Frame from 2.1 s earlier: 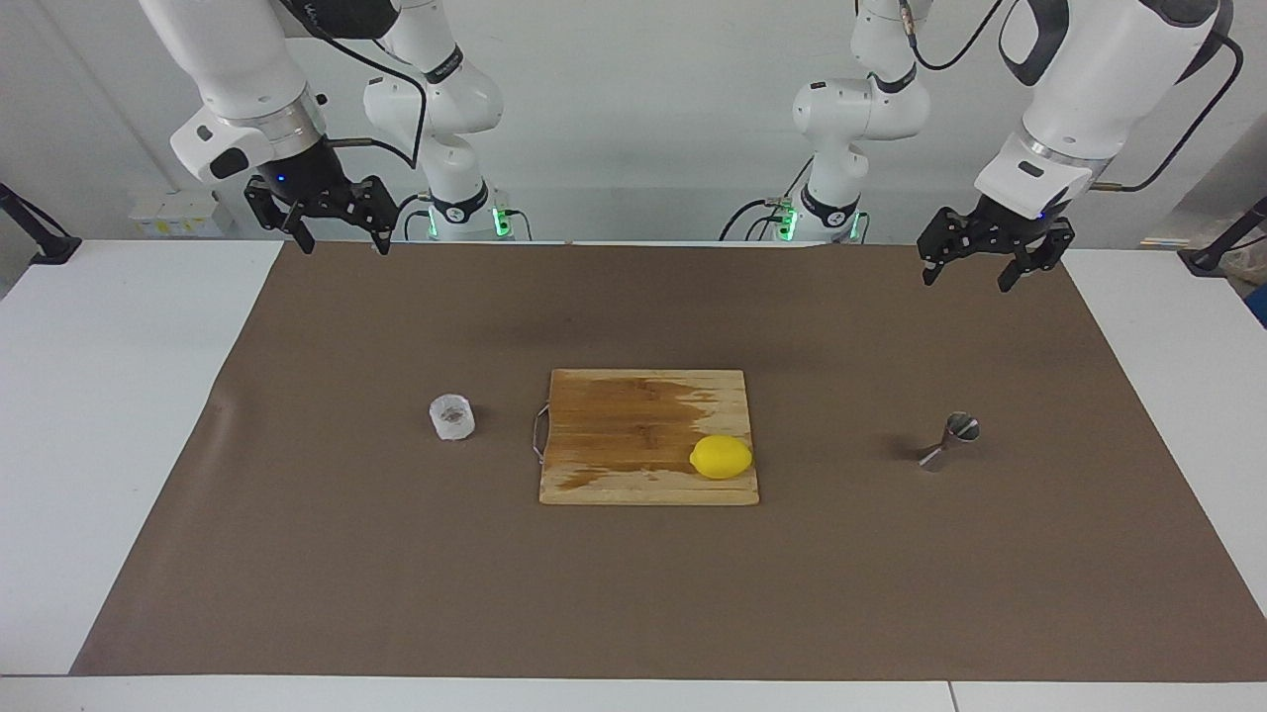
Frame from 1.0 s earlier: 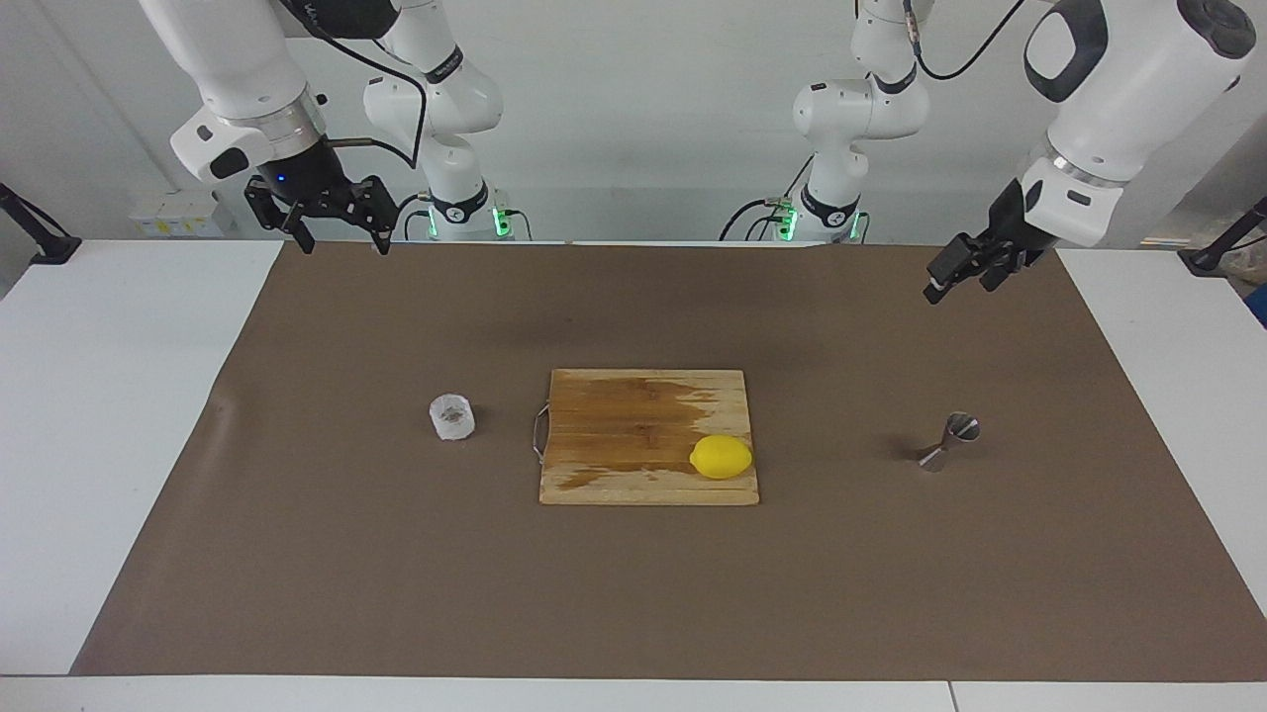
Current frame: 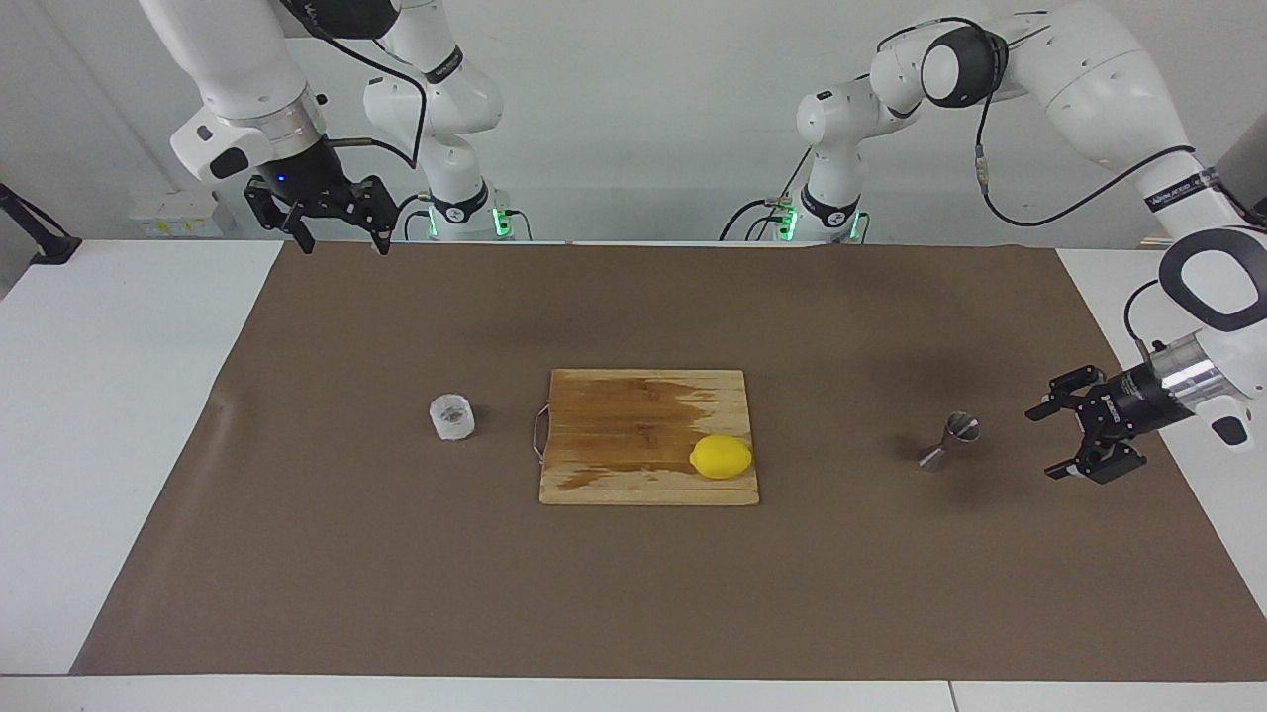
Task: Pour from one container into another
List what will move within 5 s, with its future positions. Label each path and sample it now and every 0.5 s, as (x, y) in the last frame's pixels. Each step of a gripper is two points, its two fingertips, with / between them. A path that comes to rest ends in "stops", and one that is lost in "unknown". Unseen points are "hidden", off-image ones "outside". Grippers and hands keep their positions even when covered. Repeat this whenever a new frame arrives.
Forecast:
metal jigger: (948, 441) (948, 441) (948, 441) (948, 441) (950, 442) (953, 444) (945, 434) (857, 408) (769, 375) (699, 365) (655, 382)
robot's left gripper: (1052, 471)/(1033, 418) (1016, 486)/(993, 435) (973, 464)/(945, 416) (971, 469)/(937, 423) (962, 473)/(928, 429) (947, 463)/(937, 452) (944, 456)/(934, 444) (852, 432)/(843, 419) (764, 397)/(755, 383) (692, 387)/(684, 375) (643, 405)/(634, 394)

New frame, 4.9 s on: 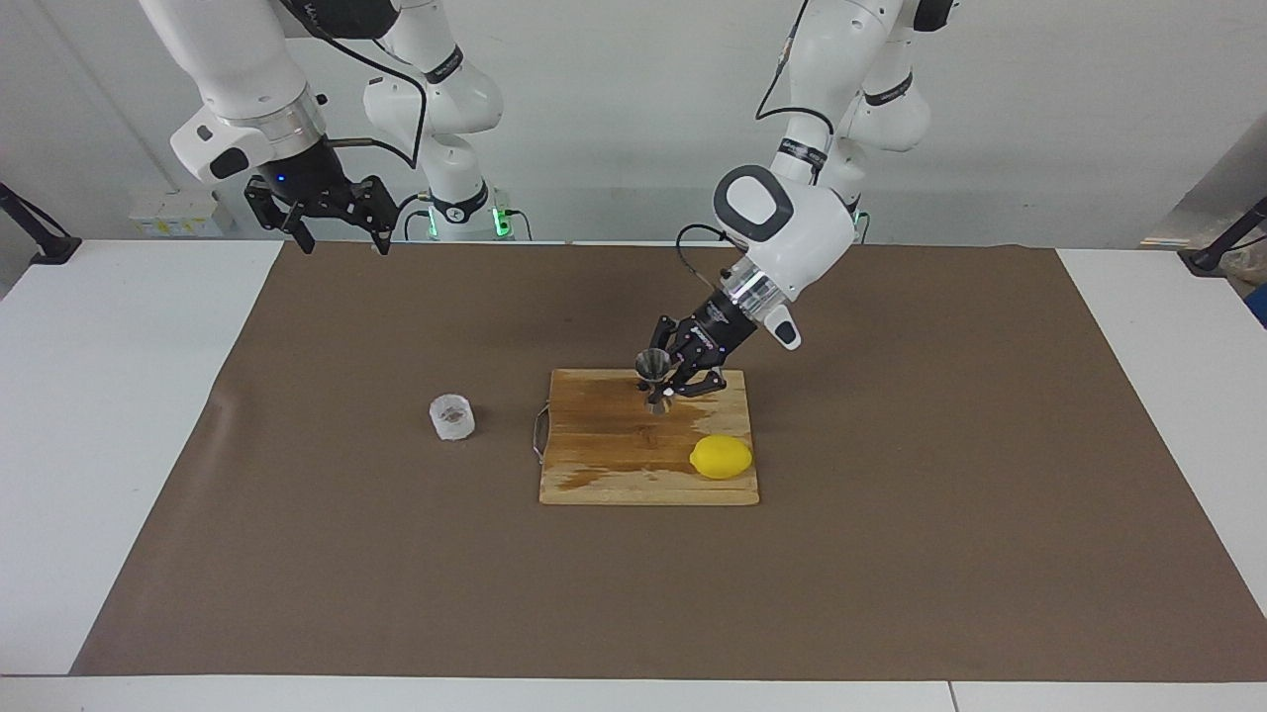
metal jigger: (655, 380) (651, 393) (655, 408) (648, 413) (642, 412) (631, 406) stops
robot's left gripper: (650, 403)/(642, 391) (641, 417)/(633, 406) (653, 431)/(645, 420) (649, 439)/(642, 428) (636, 435)/(628, 424) (626, 426)/(618, 416) (624, 424)/(617, 414) (633, 431)/(615, 406) (652, 440)/(623, 399) (656, 441)/(634, 403) (668, 441)/(656, 406)
robot's right gripper: (313, 248)/(384, 249) (313, 248)/(384, 249) (313, 248)/(384, 249) (313, 248)/(384, 249) (313, 248)/(384, 249) (313, 248)/(384, 249) (313, 248)/(384, 249) (313, 248)/(384, 249) (317, 243)/(387, 244) (301, 247)/(375, 235) (288, 283)/(351, 244)

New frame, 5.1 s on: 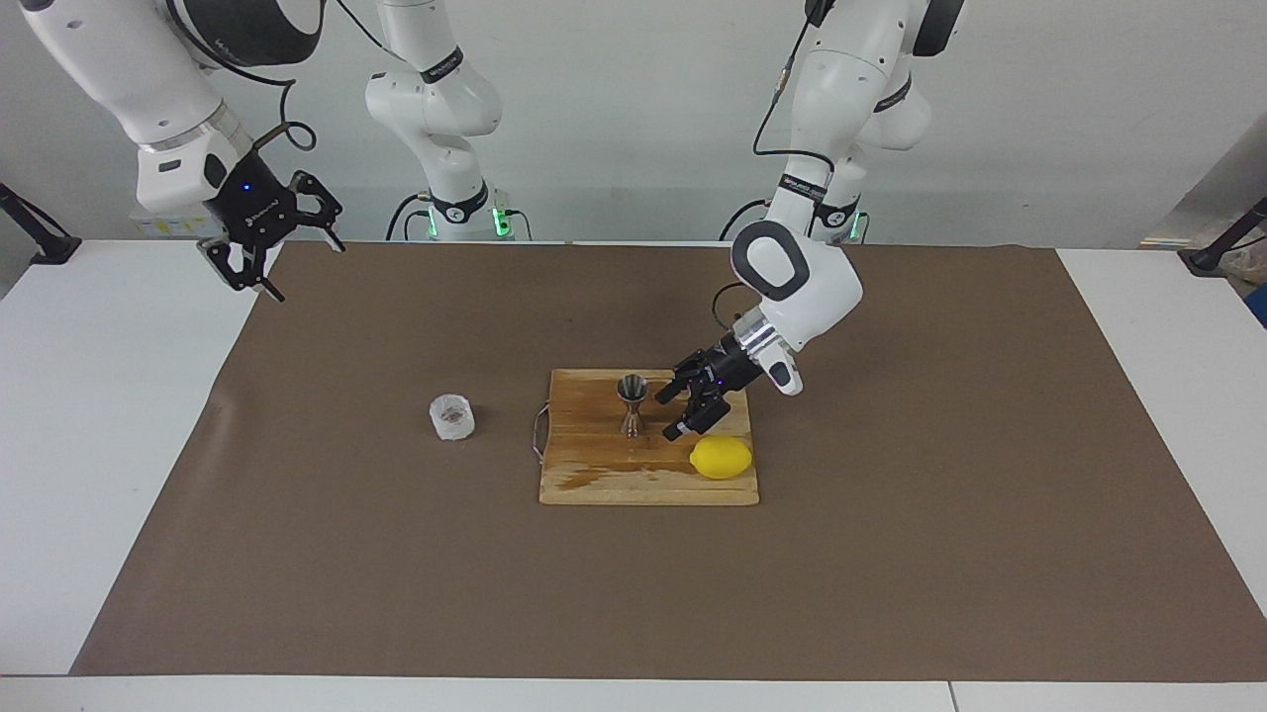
small translucent plastic cup: (451, 417) (451, 417) (451, 417) (451, 417) (451, 417) (452, 418) (455, 421) (502, 412) (556, 393) (583, 382) (589, 379)
robot's left gripper: (667, 438)/(659, 404) (679, 419)/(689, 394) (728, 400)/(769, 387) (818, 382)/(874, 379) (915, 345)/(979, 349) (969, 301)/(1036, 303) (970, 292)/(1038, 295) (969, 287)/(1036, 290) (964, 280)/(1032, 286) stops
robot's right gripper: (284, 296)/(339, 251) (340, 364)/(366, 310) (392, 416)/(408, 364) (433, 443)/(443, 394) (451, 447)/(459, 400) (461, 447)/(468, 407) (472, 442)/(476, 418) (516, 439)/(523, 411) (556, 421)/(562, 394) (585, 408)/(585, 383) (594, 401)/(588, 379)

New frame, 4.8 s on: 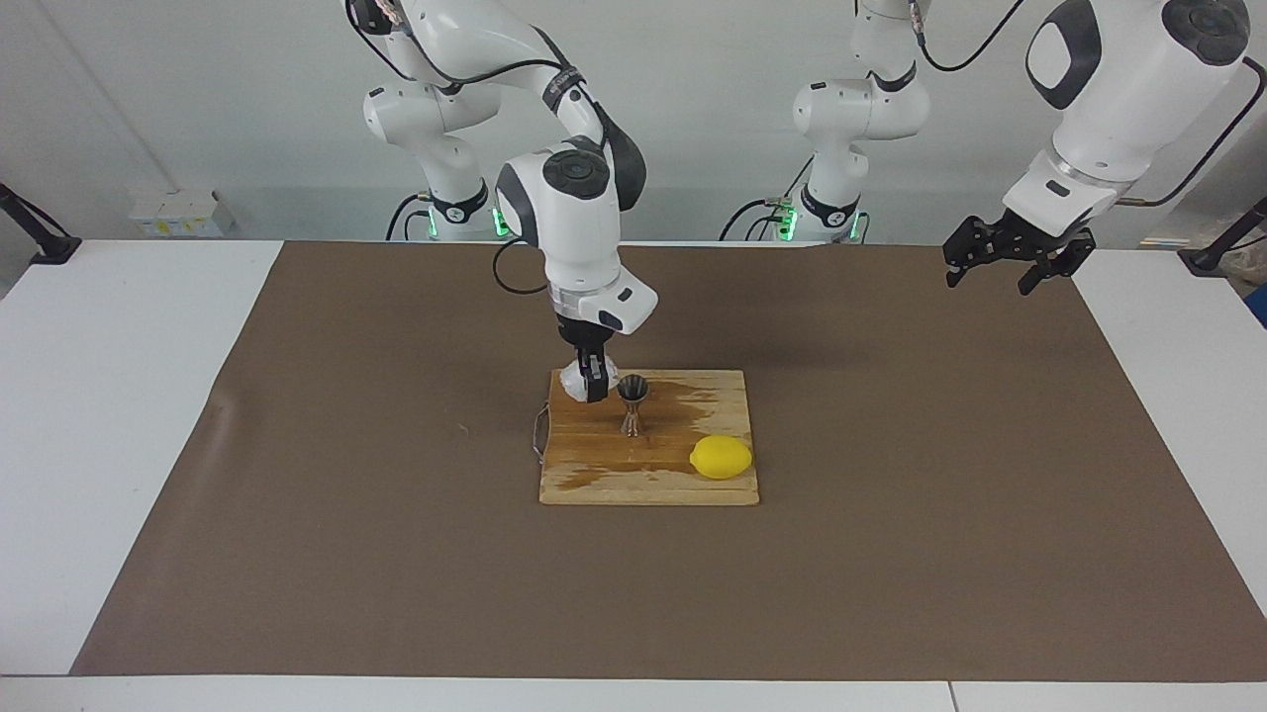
small translucent plastic cup: (588, 380) (590, 378) (596, 374) (598, 374) (598, 374) (598, 378) (586, 388) (522, 402) (435, 408) (434, 416) (434, 423)
robot's right gripper: (594, 401)/(589, 378) (599, 400)/(591, 378) (608, 395)/(600, 374) (608, 394)/(600, 374) (608, 395)/(600, 374) (607, 399)/(601, 378) (607, 409)/(604, 387) (529, 432)/(532, 407) (447, 430)/(454, 407) (450, 437)/(457, 415) (436, 442)/(451, 396)

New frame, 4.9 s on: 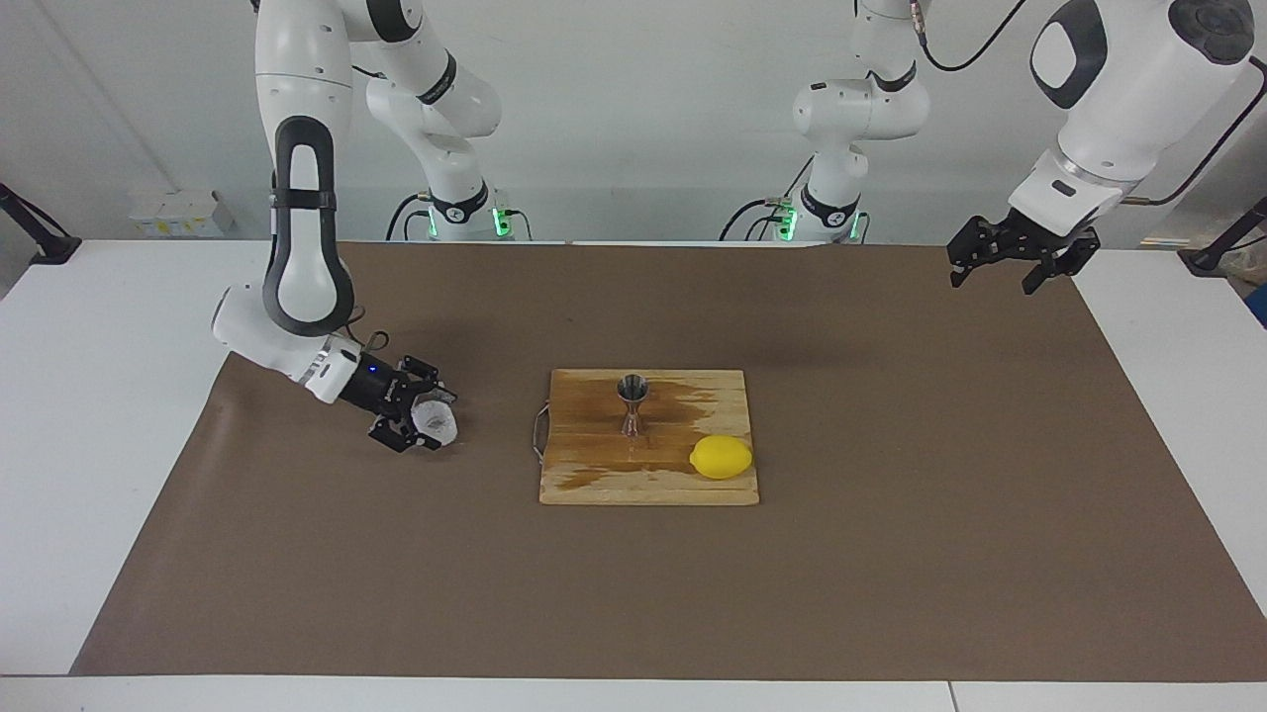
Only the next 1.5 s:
robot's right gripper: (442, 445)/(455, 403) (424, 417)/(444, 368) (405, 406)/(442, 361) (407, 377)/(463, 360)

